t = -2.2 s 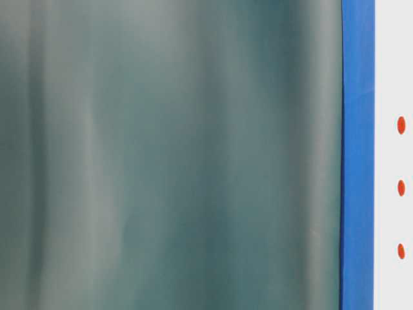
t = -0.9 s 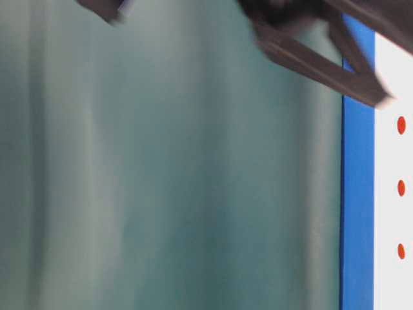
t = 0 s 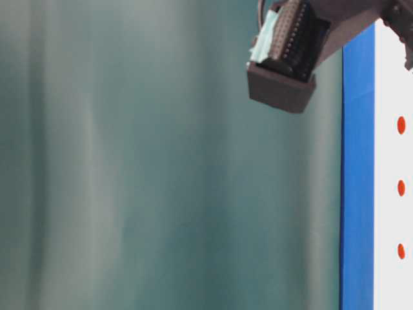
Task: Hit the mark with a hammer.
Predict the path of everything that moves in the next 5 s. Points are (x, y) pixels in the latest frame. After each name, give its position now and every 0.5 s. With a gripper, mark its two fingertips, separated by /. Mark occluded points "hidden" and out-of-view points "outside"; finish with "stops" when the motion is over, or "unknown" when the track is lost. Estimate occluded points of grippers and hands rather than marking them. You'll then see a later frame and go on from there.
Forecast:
wooden mallet: hidden hidden hidden (346, 217) (306, 206) (265, 196) (231, 198) (214, 198) stops
robot's left gripper: outside outside outside outside outside outside outside outside outside outside (177, 274)/(138, 290)
robot's right gripper: outside outside outside (356, 132)/(355, 136) (300, 165)/(299, 164) (269, 171)/(265, 171) (233, 182)/(223, 182) (218, 183)/(208, 184) (219, 183)/(208, 184) (218, 184)/(207, 184) (222, 183)/(211, 183)

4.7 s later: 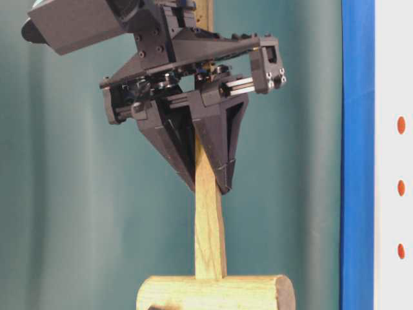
wooden mallet: (209, 198) (215, 197) (221, 197) (234, 200) (255, 205) (268, 208) (270, 210) (275, 211) (284, 211) (292, 211) (292, 209)
robot's left gripper: (168, 297)/outside (178, 265)/(143, 276) (182, 263)/(160, 268) (183, 263)/(161, 268) (182, 263)/(164, 269) (192, 271)/(192, 285) (194, 271)/(193, 286) (193, 271)/(192, 286) (193, 272)/(193, 287) (190, 268)/(189, 291) (184, 291)/outside
robot's right gripper: (218, 183)/(207, 184) (224, 182)/(213, 183) (226, 182)/(215, 182) (243, 181)/(222, 184) (260, 170)/(189, 187) (235, 163)/(199, 169) (274, 164)/(247, 166) (307, 163)/(282, 165) (293, 164)/(290, 164) (291, 166)/(288, 166) (296, 163)/(294, 163)

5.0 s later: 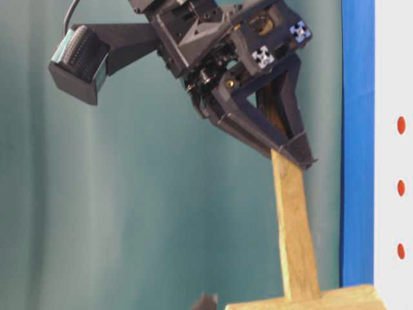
wooden mallet: (292, 209) (299, 201) (296, 190) (288, 181) (329, 177) (285, 170) (243, 138) (277, 120) (325, 109) (260, 60) (243, 47)
robot's left gripper: (184, 295)/outside outside outside stops
robot's right gripper: (296, 162)/(293, 162) (305, 142)/(302, 142) (301, 142)/(298, 142) (288, 142)/(286, 141) (348, 128)/(345, 128) (312, 127)/(309, 126) (246, 88)/(245, 88) (262, 68)/(261, 68) (359, 59)/(356, 59) (268, 7)/(267, 8) outside

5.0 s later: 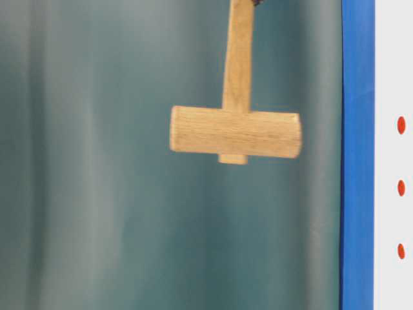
wooden mallet: (239, 47) (331, 42) (265, 48) (265, 107) (265, 166) (264, 192) (263, 202) (263, 202) (264, 202) (267, 204) (274, 205)
robot's left gripper: outside outside outside outside outside outside outside (207, 298)/outside (228, 267)/(234, 287) (231, 270)/(234, 282) (231, 270)/(233, 282)
robot's right gripper: outside outside outside (265, 3)/(265, 4) (268, 96)/(267, 96) (271, 151)/(270, 151) (271, 151)/(270, 151) (271, 151)/(270, 150) (271, 151)/(270, 150) (273, 151)/(271, 150) (275, 150)/(272, 149)

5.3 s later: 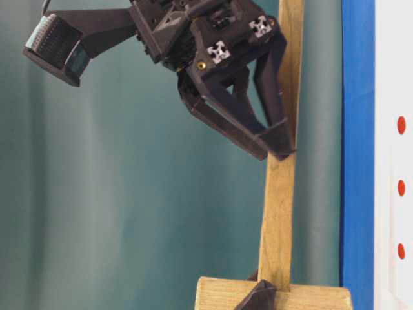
wooden mallet: (279, 207) (286, 214) (293, 221) (284, 220) (270, 216) (268, 212) (281, 215) (296, 194) (313, 187) (330, 180) (392, 185)
robot's left gripper: (234, 271)/(236, 283) (258, 283)/(235, 283) (281, 308)/(240, 292) (256, 308)/(210, 296) (250, 306)/(202, 296) (253, 304)/(209, 291) (268, 309)/(188, 287) outside outside outside outside
robot's right gripper: (276, 155)/(264, 148) (272, 157)/(257, 153) (273, 157)/(250, 157) (314, 166)/(286, 167) (305, 165)/(300, 166) (305, 165)/(300, 165) (311, 162)/(306, 163) (315, 138)/(310, 140) (304, 87)/(300, 90) (317, 84)/(314, 86) outside

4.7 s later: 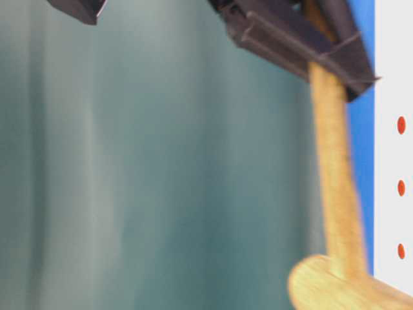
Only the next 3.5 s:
wooden mallet: (338, 178) (412, 187) hidden hidden hidden hidden hidden hidden
robot's right gripper: (350, 81)/(347, 84) outside outside outside outside outside (309, 91)/(287, 115) (128, 20)/(145, 49)

